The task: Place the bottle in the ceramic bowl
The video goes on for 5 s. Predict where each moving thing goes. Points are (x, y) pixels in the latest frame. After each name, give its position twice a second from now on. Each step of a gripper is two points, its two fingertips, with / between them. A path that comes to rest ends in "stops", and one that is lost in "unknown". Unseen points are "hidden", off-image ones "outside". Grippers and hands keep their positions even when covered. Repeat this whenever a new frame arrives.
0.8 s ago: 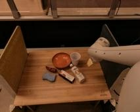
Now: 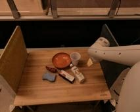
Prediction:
clear bottle with white cap: (78, 74) (78, 74) (78, 74) (78, 74) (78, 74) (78, 74) (78, 74) (77, 73) (75, 72) (71, 69) hidden
orange ceramic bowl: (61, 61) (61, 61) (61, 61) (61, 61) (61, 61) (61, 61) (61, 61) (61, 60) (60, 60) (58, 59) (58, 59)
robot's right gripper: (89, 65)/(102, 57) (89, 65)/(102, 57) (89, 66)/(101, 58) (85, 71)/(98, 65) (78, 74)/(89, 68) (77, 75)/(89, 68) (74, 77)/(85, 71) (75, 78)/(82, 73) (76, 74)/(77, 74) (72, 71)/(72, 70) (68, 62)/(69, 62)

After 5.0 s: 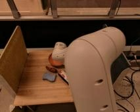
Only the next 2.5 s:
orange ceramic bowl: (58, 59) (58, 59) (55, 59) stops
robot's right gripper: (68, 62)/(69, 62) (63, 59)/(64, 58) (56, 59)/(56, 58) (54, 62)/(56, 56) (53, 64)/(56, 53) (53, 64)/(57, 53)

